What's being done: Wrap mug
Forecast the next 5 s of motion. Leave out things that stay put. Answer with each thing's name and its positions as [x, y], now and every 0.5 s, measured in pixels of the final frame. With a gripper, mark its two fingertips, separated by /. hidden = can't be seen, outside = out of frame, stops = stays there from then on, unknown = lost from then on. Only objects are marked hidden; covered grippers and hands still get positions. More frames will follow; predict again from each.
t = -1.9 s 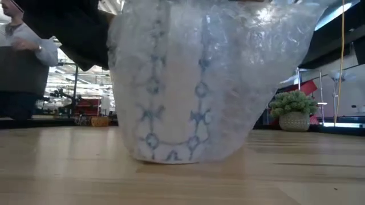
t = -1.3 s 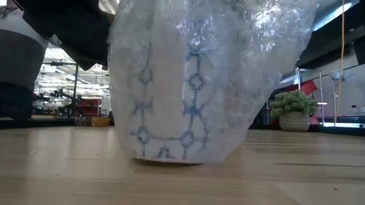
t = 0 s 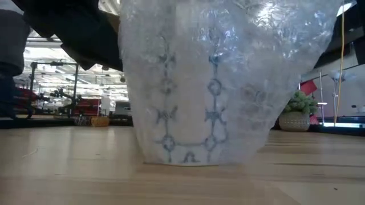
white mug with blue pattern: [190, 79] [188, 84] [188, 84] [190, 84] [193, 85] [200, 85] [204, 85] stops
clear bubble wrap: [216, 68] [211, 74] [212, 73] [216, 72] [220, 74] [226, 76] [229, 71] [233, 70] [228, 76] [226, 77] [225, 77]
left gripper: [170, 75]/[162, 81] [158, 13]/[149, 20] [179, 57]/[171, 63] [179, 54]/[171, 60] [175, 47]/[167, 53] [184, 25]/[176, 30] [188, 45]/[180, 51] [189, 49]/[181, 55] [190, 33]/[182, 39] [192, 53]/[184, 58] [194, 63]/[187, 68]
right gripper: [200, 51]/[211, 48] [197, 57]/[208, 54] [200, 40]/[211, 37] [202, 31]/[213, 28] [200, 46]/[212, 43] [206, 51]/[218, 48] [220, 20]/[231, 17] [218, 30]/[229, 27] [209, 52]/[220, 50] stops

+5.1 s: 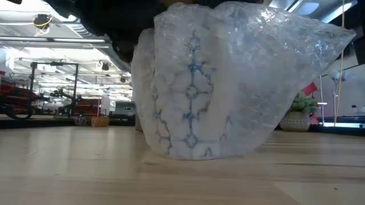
white mug with blue pattern: [204, 85] [201, 86] [198, 87] [192, 88] [199, 85] [212, 79] [209, 81] [208, 83] [209, 83] [209, 84] [216, 85]
clear bubble wrap: [225, 77] [221, 81] [217, 84] [213, 86] [217, 83] [220, 78] [217, 80] [217, 81] [218, 82] [218, 83] [218, 85]
left gripper: [195, 64]/[188, 69] [193, 64]/[186, 69] [191, 64]/[184, 69] [162, 44]/[155, 49] [150, 51]/[143, 57] [178, 62]/[171, 69] [185, 52]/[177, 58] [190, 51]/[182, 57] [190, 55]/[183, 61] stops
right gripper: [211, 51]/[222, 48] [207, 54]/[219, 51] [203, 56]/[215, 53] [198, 61]/[209, 58] [204, 56]/[215, 53] [217, 33]/[229, 30] [213, 34]/[224, 31] [216, 27]/[227, 24] [217, 25]/[228, 22] [212, 37]/[224, 34] [214, 29]/[226, 26]

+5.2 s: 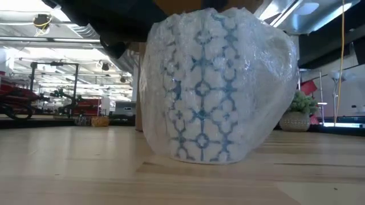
white mug with blue pattern: [217, 85] [218, 85] [218, 85] [217, 86] [211, 86] [202, 87] [193, 87] [193, 87] [193, 87] [193, 77] [191, 23]
clear bubble wrap: [217, 85] [219, 85] [220, 85] [219, 85] [214, 85] [207, 85] [200, 85] [198, 85] [198, 85] [197, 75] [196, 23]
left gripper: [191, 54]/[184, 60] [192, 54]/[184, 60] [192, 54]/[185, 60] [192, 54]/[184, 60] [189, 55]/[182, 62] [185, 58]/[177, 64] [180, 60]/[173, 65] [168, 7]/[160, 13] [135, 12]/[128, 18] [109, 15]/[103, 21] [108, 16]/[102, 22]
right gripper: [214, 14]/[226, 11] [215, 37]/[227, 34] [216, 30]/[228, 27] [216, 39]/[227, 36] [210, 53]/[221, 50] [201, 55]/[213, 52] [193, 57]/[204, 54] [191, 20]/[214, 7] [200, 49]/[203, 24] [208, 73]/[194, 37] outside

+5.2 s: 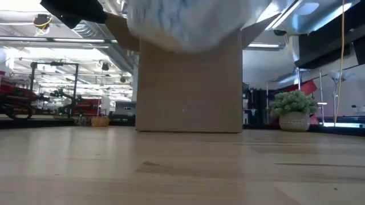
left gripper: [107, 16]/[102, 22] [107, 17]/[102, 23] [107, 17]/[102, 23] [105, 23]/[99, 29] [104, 23]/[98, 30] [104, 23]/[99, 30] outside [78, 20]/[66, 27] [95, 61]/[67, 71] [95, 56]/[70, 71] [94, 50]/[73, 72]
right gripper: outside outside outside [199, 17]/[190, 29] [199, 44]/[190, 53] [209, 31]/[196, 43] outside outside [269, 52]/[287, 71] [278, 49]/[291, 70] [286, 46]/[294, 68]

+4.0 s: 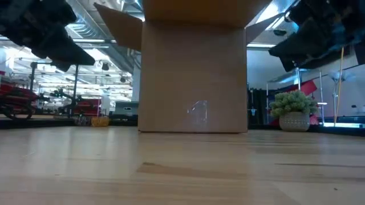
left gripper: [95, 61]/[67, 71] [95, 56]/[70, 71] [94, 50]/[73, 72] [94, 44]/[76, 72] stops
right gripper: [269, 52]/[287, 71] [278, 49]/[291, 70] [286, 46]/[294, 68] [295, 43]/[297, 67] stops

